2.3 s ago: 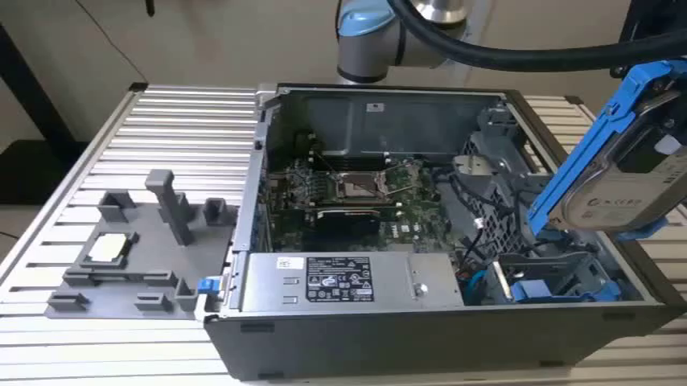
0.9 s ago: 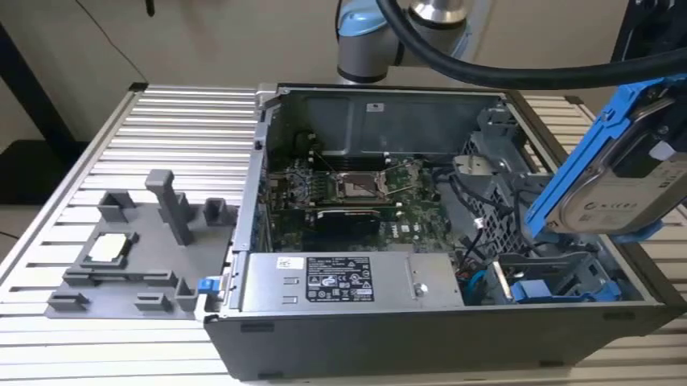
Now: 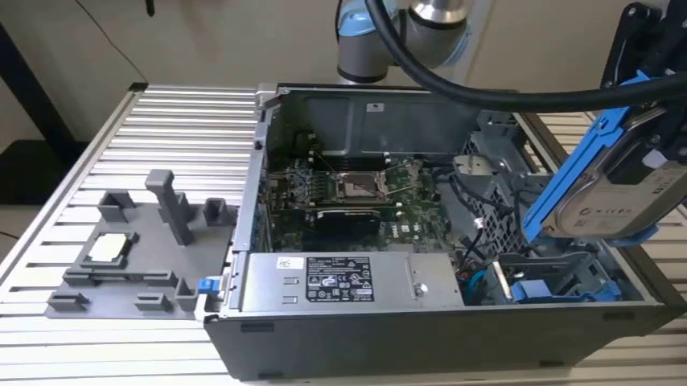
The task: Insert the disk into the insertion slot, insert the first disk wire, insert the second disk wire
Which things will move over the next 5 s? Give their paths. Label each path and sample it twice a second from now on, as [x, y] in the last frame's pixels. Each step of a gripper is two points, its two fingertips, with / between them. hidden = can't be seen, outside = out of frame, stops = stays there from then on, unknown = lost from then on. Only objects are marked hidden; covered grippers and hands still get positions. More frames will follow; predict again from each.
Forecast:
hard disk in blue caddy: [634, 167] [627, 175] [622, 182] [617, 189] [614, 193] [610, 198] [606, 200] [602, 204] [598, 209] [595, 215] [591, 221]
gripper: [602, 160]/[620, 180] [597, 167]/[614, 187] [592, 175]/[608, 195] [588, 181]/[604, 201] [584, 187]/[600, 207] [580, 192]/[595, 212] [574, 194]/[588, 214] [571, 195]/[585, 215] [570, 200]/[584, 219] [569, 204]/[582, 224] [566, 210]/[579, 230]

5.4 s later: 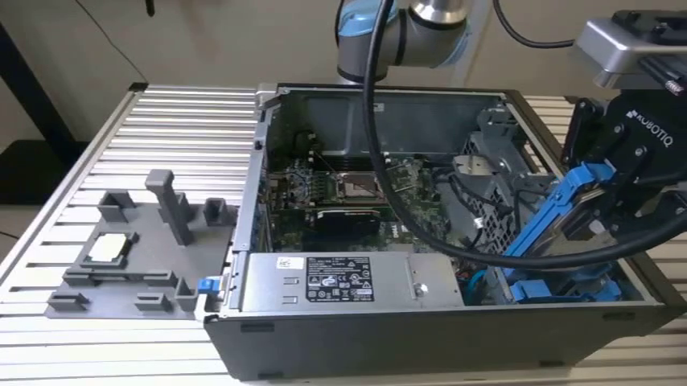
hard disk in blue caddy: [588, 225] [584, 231] [579, 236] [573, 242] [568, 249] [562, 256] [556, 263] [552, 268] [550, 271] [542, 281] [534, 292]
gripper: [564, 214]/[577, 234] [560, 220]/[572, 240] [555, 226]/[567, 245] [551, 231]/[563, 251] [547, 237]/[558, 256] [543, 242]/[554, 261] [540, 245]/[551, 264] [539, 241]/[554, 267] [544, 234]/[559, 260] [551, 223]/[569, 253] [554, 213]/[574, 246]

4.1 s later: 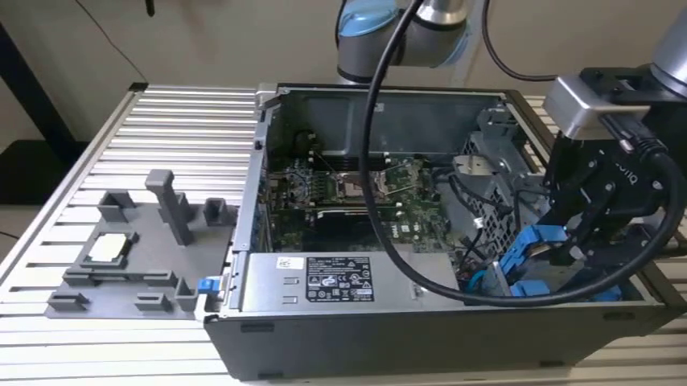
hard disk in blue caddy: [550, 271] [540, 284] [534, 292] stops
gripper: [545, 233]/[560, 259] [551, 219]/[572, 253] [554, 210]/[573, 244] [558, 201]/[576, 234] [570, 197]/[589, 230] [576, 190]/[595, 221] [577, 187]/[598, 217] [577, 193]/[600, 222] [573, 193]/[596, 221] [573, 195]/[592, 219] [578, 204]/[585, 213]

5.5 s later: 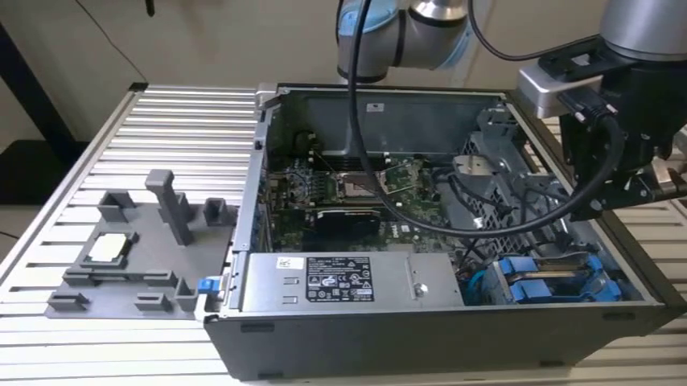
gripper: [581, 206]/[586, 213] [585, 209]/[590, 215] [586, 211]/[591, 217] [585, 216]/[591, 222] [585, 226]/[591, 232] [582, 231]/[588, 238] [579, 236]/[584, 243] [576, 239]/[581, 246] stops

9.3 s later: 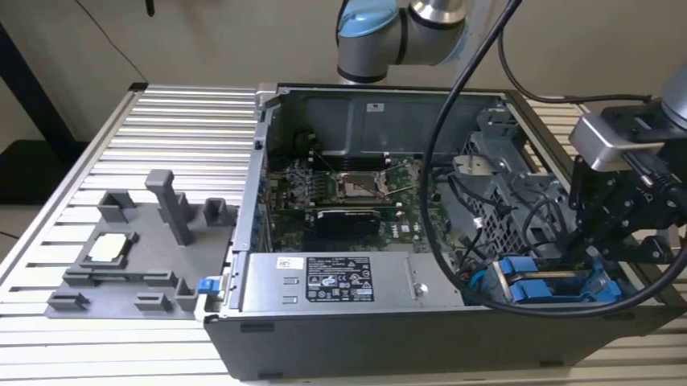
gripper: [572, 248]/[577, 255] [572, 248]/[577, 255] [573, 249]/[577, 256] [570, 252]/[575, 259] [568, 254]/[573, 261] [568, 255]/[573, 262] [568, 254]/[572, 262] [571, 246]/[579, 259] [582, 234]/[591, 247] [589, 226]/[599, 240] [589, 226]/[598, 239]

